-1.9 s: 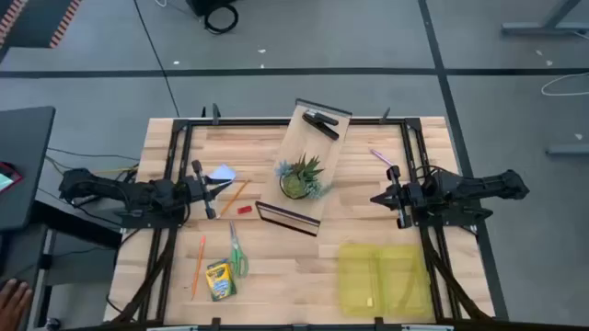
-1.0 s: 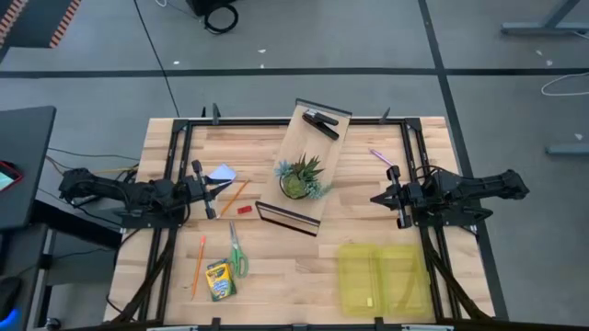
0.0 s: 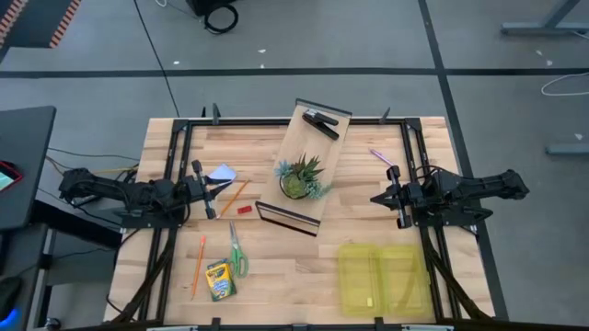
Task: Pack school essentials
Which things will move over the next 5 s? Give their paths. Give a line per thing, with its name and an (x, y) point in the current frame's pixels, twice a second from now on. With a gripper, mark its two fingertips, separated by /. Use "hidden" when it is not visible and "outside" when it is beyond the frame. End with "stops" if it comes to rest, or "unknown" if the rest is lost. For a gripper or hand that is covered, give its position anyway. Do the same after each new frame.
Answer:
robot's left gripper: (232, 180)/(233, 183) (233, 183)/(233, 184) (234, 190)/(233, 191) (226, 198)/(226, 201) (226, 198)/(229, 203) (237, 191)/(240, 195) (234, 180)/(238, 187) (237, 179)/(242, 185) (244, 199)/(246, 205) (248, 198)/(250, 208) (250, 203)/(251, 213)

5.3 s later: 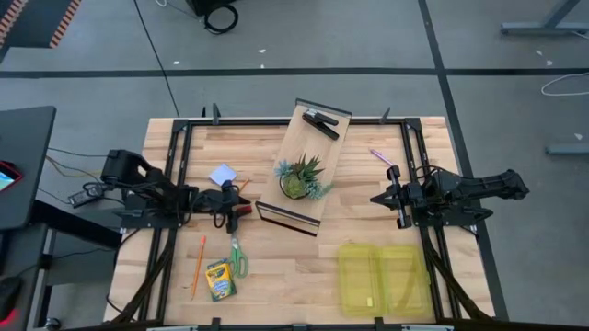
small red eraser: (244, 210) (245, 207) (248, 222) (252, 238) (258, 254) (269, 270) (291, 279) (321, 281) (351, 284) (360, 271) (360, 262)
robot's left gripper: (250, 205)/(251, 213) (250, 207)/(251, 211) (252, 212)/(252, 215) (254, 228)/(253, 232) (264, 260)/(263, 265) (273, 270)/(271, 275) (299, 292)/(297, 298) (335, 295)/(334, 301) (360, 286)/(360, 292) (367, 262)/(366, 268) (366, 256)/(365, 266)

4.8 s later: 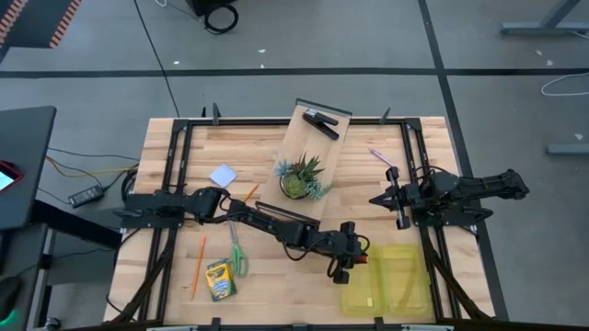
robot's left gripper: (367, 257)/(366, 264) (365, 255)/(363, 268) (352, 257)/(348, 269) (315, 242)/(310, 254) (272, 243)/(265, 254) (247, 259)/(226, 274) (229, 270)/(203, 282) (227, 273)/(203, 284) (231, 274)/(209, 285) stops

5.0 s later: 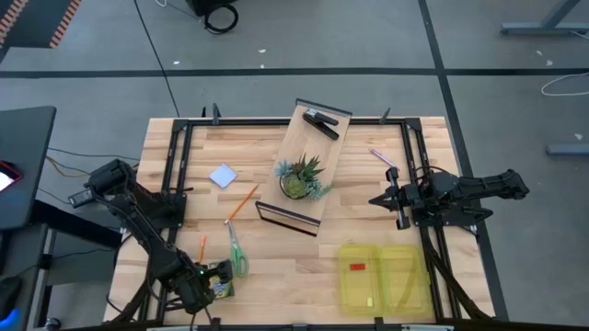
crayon box: (220, 280) (220, 280) (220, 280) (218, 279) (221, 278) (238, 274) (267, 261) (290, 261) (307, 273) (324, 284) (346, 271)
robot's left gripper: (229, 279)/(206, 285) (230, 280)/(207, 285) (230, 279)/(208, 284) (227, 278)/(210, 284) (227, 276)/(210, 283) (245, 271)/(228, 281) (276, 253)/(261, 266) (301, 254)/(287, 269) (315, 264)/(302, 279) (335, 275)/(320, 289) (360, 266)/(347, 282)

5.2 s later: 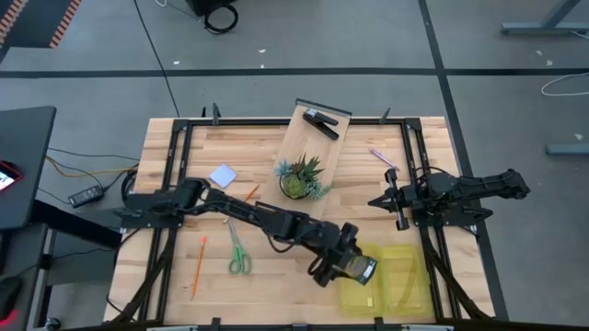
crayon box: (355, 266) (367, 257) (365, 263) (363, 269) (362, 277) (361, 284) (365, 288) (366, 288) (362, 285) (360, 286) (357, 287)
robot's left gripper: (364, 261)/(353, 280) (374, 253)/(367, 274) (372, 258)/(365, 278) (365, 262)/(359, 281) (363, 273)/(358, 292) (366, 281)/(357, 299) (372, 280)/(365, 300) (372, 282)/(364, 301) (368, 278)/(358, 295) (366, 282)/(351, 293) (367, 278)/(351, 287)
robot's right gripper: (368, 202)/(368, 202) (368, 202)/(368, 202) (369, 197)/(369, 197) (391, 178)/(391, 178) (385, 168)/(385, 168) (382, 164)/(382, 164) (380, 161)/(380, 161) (388, 153)/(388, 153) (373, 160)/(372, 160) stops

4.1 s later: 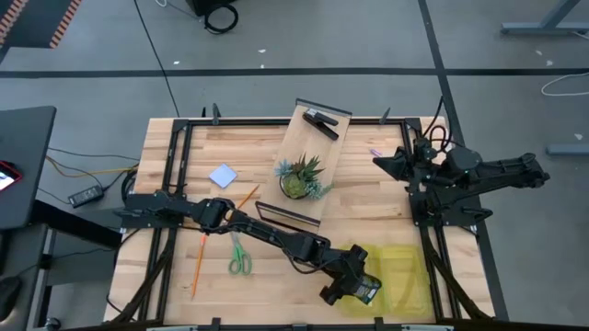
robot's left gripper: (366, 278)/(355, 295) (366, 283)/(351, 292) (366, 277)/(350, 287) (365, 284)/(344, 295) (354, 266)/(336, 281) (322, 265)/(310, 276) (306, 250)/(301, 256) (289, 209)/(289, 210) (260, 183)/(259, 183) (245, 188)/(244, 189) (229, 192)/(229, 194)

